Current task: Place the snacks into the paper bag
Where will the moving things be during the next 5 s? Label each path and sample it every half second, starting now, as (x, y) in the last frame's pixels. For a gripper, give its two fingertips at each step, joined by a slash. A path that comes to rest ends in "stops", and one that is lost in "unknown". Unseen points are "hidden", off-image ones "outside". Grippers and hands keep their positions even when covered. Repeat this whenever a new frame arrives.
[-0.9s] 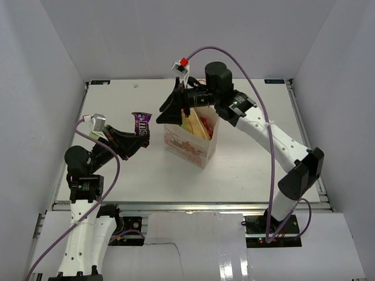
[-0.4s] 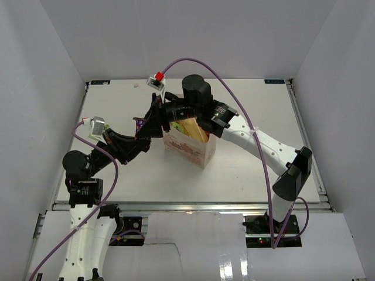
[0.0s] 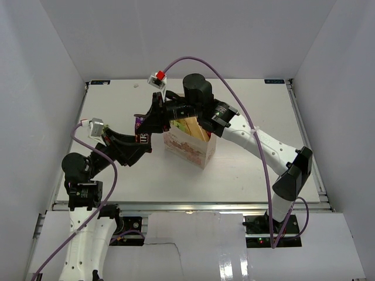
purple M&M's packet: (143, 133) (190, 81) (204, 111) (206, 124) stops
green snack packet: (101, 131) (101, 131) (101, 131) (101, 131) hidden (101, 131) (108, 128) (125, 122) (142, 119) (150, 128) (154, 132)
robot's left gripper: (144, 137)/(150, 143) (130, 133)/(143, 138) (128, 140)/(142, 142) (125, 141)/(140, 140) (109, 139)/(122, 127) (95, 129)/(110, 121) (101, 126)/(105, 125) (117, 121)/(119, 119) (143, 113)/(145, 114) (152, 121)/(152, 123) (153, 125)/(153, 128)
robot's right gripper: (136, 130)/(137, 128) (185, 78)/(186, 76) (200, 105)/(201, 104) (200, 119)/(206, 108) (210, 95)/(218, 83) (230, 112)/(241, 99) (229, 114)/(238, 101) (225, 117)/(231, 103) (200, 122)/(199, 105) (172, 128)/(162, 109) (156, 138)/(149, 126)

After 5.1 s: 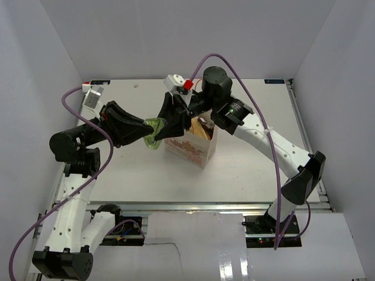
green snack packet: (154, 132) (159, 124) (179, 92) (182, 99) (176, 115) (176, 116) (175, 119) (176, 122) (181, 122) stops
robot's left gripper: (153, 125)/(153, 128) (153, 114)/(153, 128) (132, 105)/(146, 112) (129, 120)/(144, 123) (130, 122)/(145, 125) (131, 122)/(145, 124) (131, 123)/(145, 125) (133, 125)/(147, 127) (133, 125)/(147, 127) (125, 128)/(141, 130) (125, 135)/(142, 134)
robot's right gripper: (154, 137)/(150, 130) (156, 130)/(156, 130) (188, 84)/(188, 84) (186, 101)/(186, 101) (181, 115)/(184, 110) (180, 111)/(180, 111) (179, 114)/(179, 114) (180, 120)/(180, 119) (175, 110)/(181, 94) (242, 91)/(261, 78) (262, 128)/(283, 124)

